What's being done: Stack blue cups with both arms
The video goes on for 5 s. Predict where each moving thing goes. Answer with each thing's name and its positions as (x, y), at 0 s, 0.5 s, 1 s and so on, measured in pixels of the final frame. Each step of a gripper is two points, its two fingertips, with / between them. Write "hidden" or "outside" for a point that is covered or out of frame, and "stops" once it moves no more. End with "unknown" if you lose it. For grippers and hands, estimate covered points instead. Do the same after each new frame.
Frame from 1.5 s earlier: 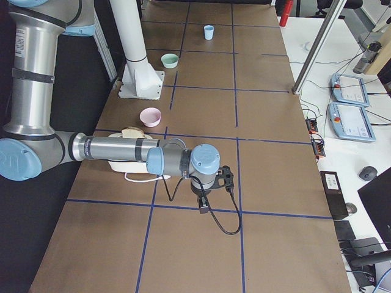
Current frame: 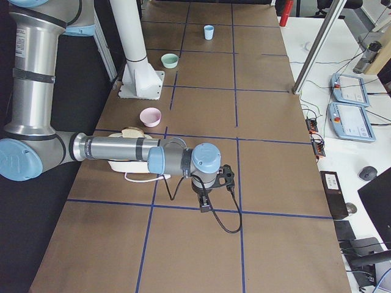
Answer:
light blue cup: (209, 32) (209, 32) (209, 32) (209, 32) (213, 36) (217, 39) (219, 52) (216, 71) (213, 81) stops
robot's left gripper: outside/(217, 3) (215, 16)/(214, 20) (211, 23)/(210, 28) (209, 27)/(209, 30) (209, 29)/(209, 29) (216, 31)/(216, 31) (219, 47)/(219, 47) (215, 71)/(215, 72) (212, 79)/(212, 79) (214, 72)/(213, 78) (219, 51)/(216, 58)

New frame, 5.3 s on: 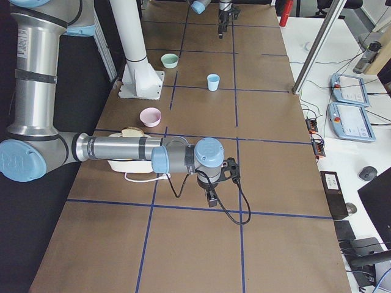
light blue cup: hidden hidden (205, 162) (205, 162) (205, 162) (205, 162) (207, 159) (213, 137) (216, 116) (214, 96) (213, 77)
robot's left gripper: (225, 33)/(221, 39) (223, 2)/(219, 7) outside stops
robot's right gripper: (205, 181)/(210, 202) (208, 176)/(213, 197) (211, 168)/(215, 188) (213, 155)/(214, 172) (210, 156)/(212, 173) (207, 160)/(208, 175) (207, 166)/(207, 168) (211, 150)/(211, 151) (218, 109)/(218, 110) (212, 81)/(212, 82) (210, 73)/(210, 73)

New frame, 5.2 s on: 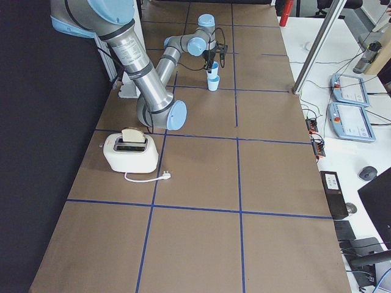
light blue cup: (213, 70) (213, 76) (213, 81) stops
robot's right gripper: (210, 73)/(210, 73) (211, 74)/(210, 75) (211, 74)/(209, 78) (216, 70)/(213, 80) (233, 94)/(234, 106) (231, 139)/(237, 155) (204, 178)/(209, 199) (191, 185)/(192, 207) stops

